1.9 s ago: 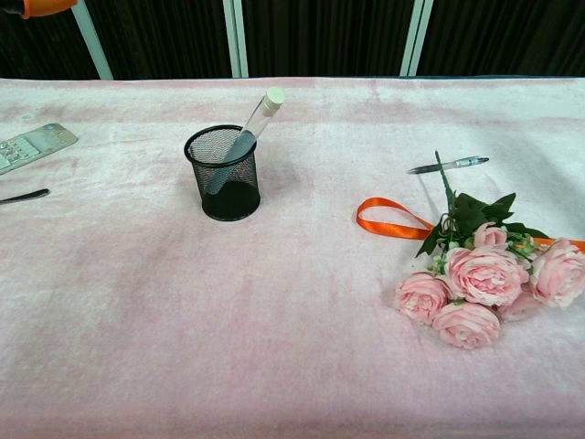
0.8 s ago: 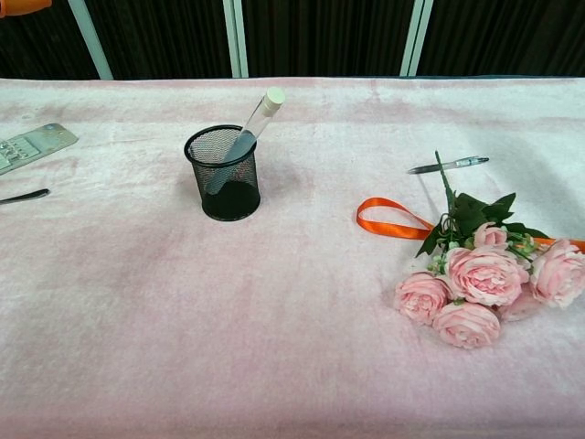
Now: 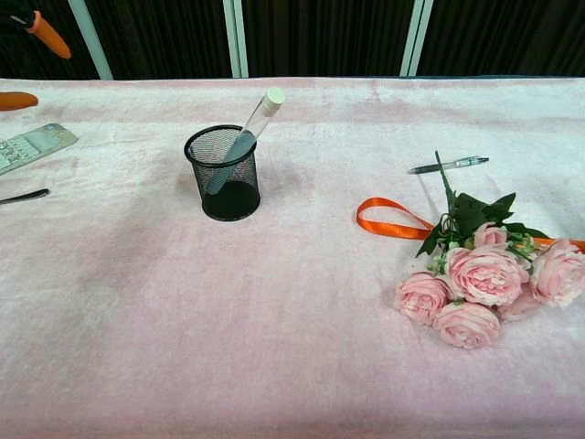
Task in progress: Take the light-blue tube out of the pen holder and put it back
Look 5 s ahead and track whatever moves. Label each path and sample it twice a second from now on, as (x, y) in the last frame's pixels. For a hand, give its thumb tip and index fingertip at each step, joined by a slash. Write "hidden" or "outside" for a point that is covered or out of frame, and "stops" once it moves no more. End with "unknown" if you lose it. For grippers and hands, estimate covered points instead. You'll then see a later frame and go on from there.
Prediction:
light-blue tube with white cap: (244, 141) (244, 141) (244, 141) (244, 141) (244, 141) (248, 142) (246, 141) (230, 102) (221, 38) (214, 6) (192, 4)
robot hand with orange fingertips: (37, 101)/(69, 57) (155, 125)/(179, 89) (213, 139)/(233, 112) (230, 147)/(245, 126) (238, 152)/(247, 135) (245, 155)/(249, 140) (241, 154)/(245, 140) (229, 122)/(237, 106) (225, 61)/(234, 41) (199, 9)/(209, 5) (190, 15)/(196, 0)

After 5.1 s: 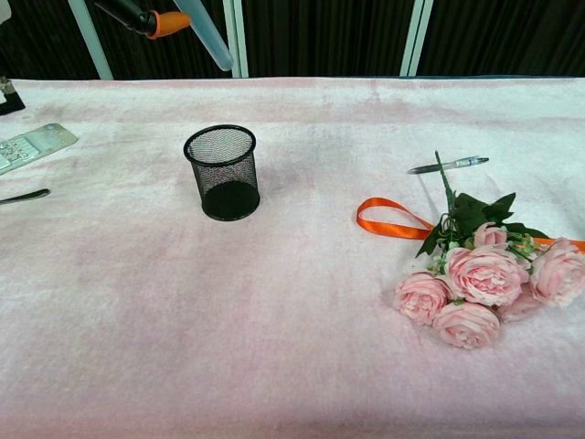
light-blue tube with white cap: (187, 5) (275, 7) (252, 5) (95, 5) (191, 17) (312, 36) (277, 7) hidden hidden (219, 5) (200, 17)
robot hand with orange fingertips: (189, 19)/(194, 0) (268, 0)/(278, 0) (240, 0)/(247, 0) (84, 4)/(91, 0) (190, 27)/(197, 8) (309, 52)/(318, 33) (253, 9)/(262, 5) outside outside outside (206, 51)/(217, 28)

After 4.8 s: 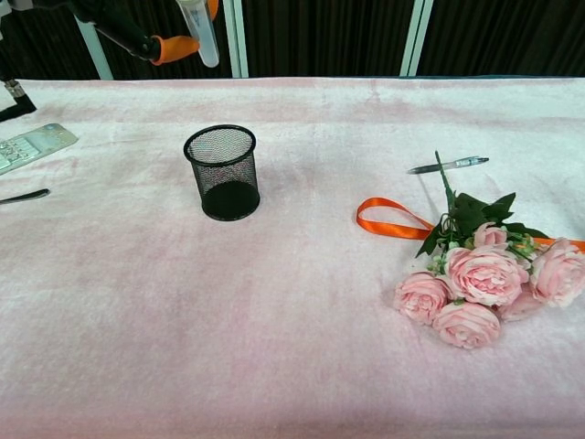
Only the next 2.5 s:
light-blue tube with white cap: (192, 7) (213, 33) (225, 67) (226, 113) (236, 136) (241, 141)
robot hand with orange fingertips: (198, 44)/(210, 19) (216, 63)/(226, 40) (226, 91)/(234, 71) (225, 134)/(230, 116) (232, 151)/(238, 134) (222, 138)/(240, 107)

